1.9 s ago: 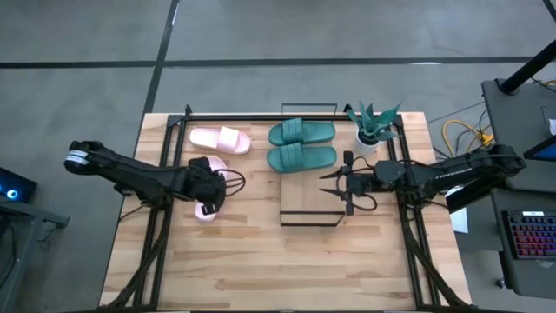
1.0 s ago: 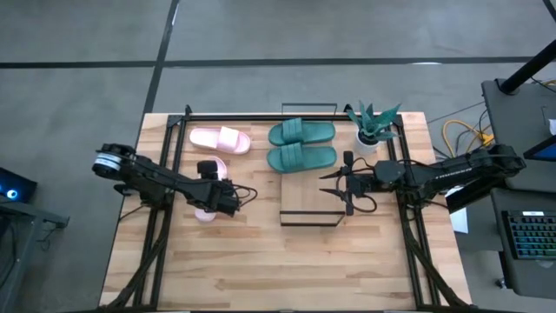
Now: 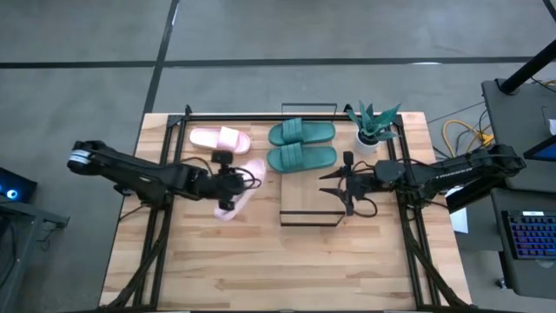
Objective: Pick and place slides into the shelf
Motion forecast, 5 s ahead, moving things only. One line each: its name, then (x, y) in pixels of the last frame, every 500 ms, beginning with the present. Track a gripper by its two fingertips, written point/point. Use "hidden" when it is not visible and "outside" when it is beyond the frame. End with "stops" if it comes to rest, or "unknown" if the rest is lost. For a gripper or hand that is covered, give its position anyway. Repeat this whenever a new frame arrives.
pink slide sandal: (241, 190) (260, 195) (268, 198) (274, 199) (280, 200) (285, 200) (289, 193) (293, 187) (300, 190) (307, 195) (313, 199)
robot's left gripper: (243, 175)/(243, 175) (264, 181)/(264, 181) (272, 188)/(272, 188) (282, 193)/(282, 193) (287, 194)/(287, 194) (287, 193)/(287, 193) (283, 184)/(282, 190) (265, 175)/(263, 192) stops
robot's right gripper: (319, 189)/(318, 180) (322, 205)/(319, 197) (320, 206)/(317, 196) (317, 199)/(315, 188) (317, 199)/(315, 188) (317, 197)/(315, 191) (316, 188)/(315, 187) (322, 183)/(322, 182) (335, 188)/(335, 188) (343, 197)/(343, 197) (346, 204)/(344, 201)

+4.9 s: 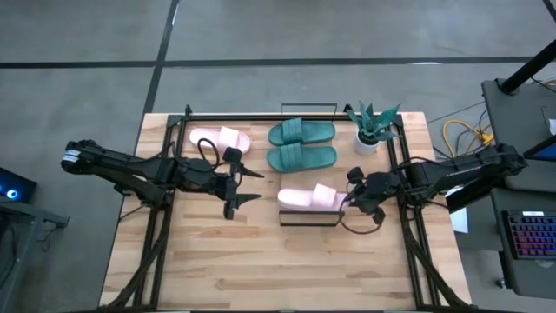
robot's left gripper: (264, 177)/(262, 194) (264, 177)/(261, 194) (264, 177)/(261, 194) (261, 186)/(258, 202) (270, 192)/(266, 205) (279, 195)/(274, 205) (280, 200)/(275, 209) stops

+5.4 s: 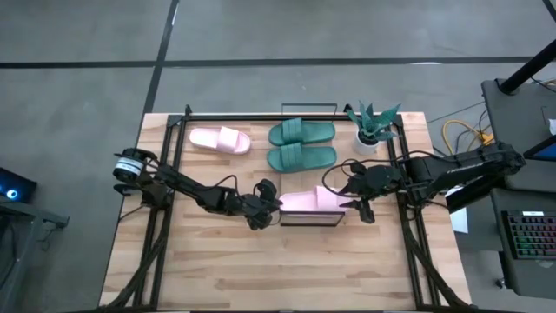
pink slide sandal: (315, 201) (311, 194) stops
robot's left gripper: (282, 203)/(281, 206) (281, 207)/(280, 208) (279, 214)/(278, 215) (278, 212)/(277, 215) (278, 196)/(275, 207) (275, 189)/(272, 201) (272, 185)/(270, 198) stops
robot's right gripper: (339, 205)/(338, 195) (339, 205)/(338, 195) (339, 205)/(338, 195) (339, 205)/(337, 195) (336, 180)/(340, 170) (337, 183)/(342, 178) (332, 188)/(337, 183) (332, 190)/(336, 185) (341, 184)/(347, 180) (337, 186)/(342, 182) (335, 186)/(340, 183)

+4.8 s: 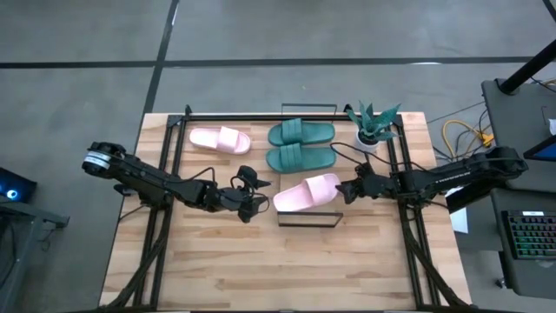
pink slide sandal: (308, 193) (308, 193) (306, 195) (305, 197) (302, 200) (302, 205) stops
robot's left gripper: (270, 184)/(268, 197) (270, 184)/(268, 197) (270, 184)/(268, 197) (270, 184)/(268, 197) (270, 184)/(268, 197) (270, 184)/(268, 197) (270, 184)/(268, 197) (269, 181)/(268, 194) (246, 164)/(249, 177) (228, 146)/(237, 155) (216, 140)/(227, 146)
robot's right gripper: (336, 186)/(341, 183) (336, 186)/(341, 183) (336, 186)/(339, 184) (337, 186)/(338, 185) (334, 192)/(334, 192) (336, 203)/(336, 203) (338, 211)/(338, 211) (338, 213)/(338, 213) (338, 181)/(338, 181) (332, 169)/(332, 169) (330, 169)/(330, 169)

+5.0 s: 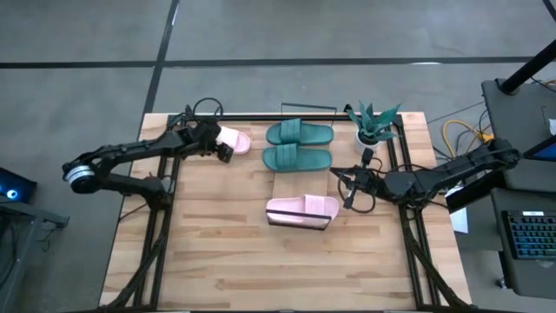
pink slide sandal: (221, 140) (222, 140) (223, 141) (223, 137) (231, 146) (244, 158) (255, 170) (264, 177) (275, 174) (286, 173) (299, 179)
robot's left gripper: (216, 140)/(227, 146) (221, 143)/(231, 149) (226, 143)/(229, 145) (234, 138)/(234, 138) (230, 139)/(230, 139) (247, 162)/(247, 162) (259, 176)/(259, 176) (268, 183)/(268, 184) (268, 183)/(267, 185) (267, 177)/(261, 191) (255, 169)/(250, 184)
robot's right gripper: (330, 169)/(330, 169) (330, 170)/(330, 170) (330, 170)/(330, 170) (328, 170)/(328, 170) (319, 193)/(320, 185) (296, 199)/(295, 193) (292, 192)/(290, 186) (293, 191)/(291, 185) (293, 189)/(293, 188) (308, 183)/(307, 182) (324, 191)/(324, 190)

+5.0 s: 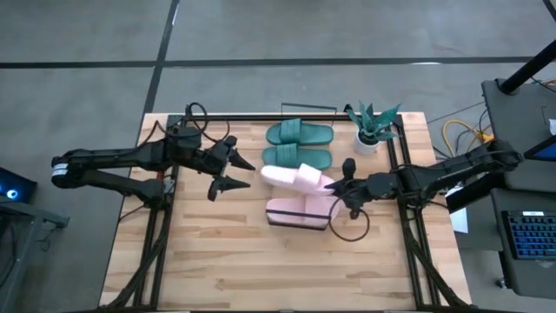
robot's left gripper: (255, 169)/(250, 184) (260, 168)/(257, 183) (263, 169)/(260, 184) (263, 170)/(261, 184) (262, 172)/(260, 186) (261, 171)/(259, 185) (250, 172)/(250, 172) (226, 170)/(226, 171) (217, 172)/(217, 173) stops
robot's right gripper: (324, 191)/(324, 190) (328, 190)/(327, 189) (328, 184)/(328, 183) (331, 186)/(330, 178) (341, 187)/(342, 177) (325, 175)/(326, 165) (323, 174)/(324, 166) (322, 177)/(323, 170) (322, 177)/(322, 170) (334, 180)/(334, 179) (354, 189)/(354, 188)

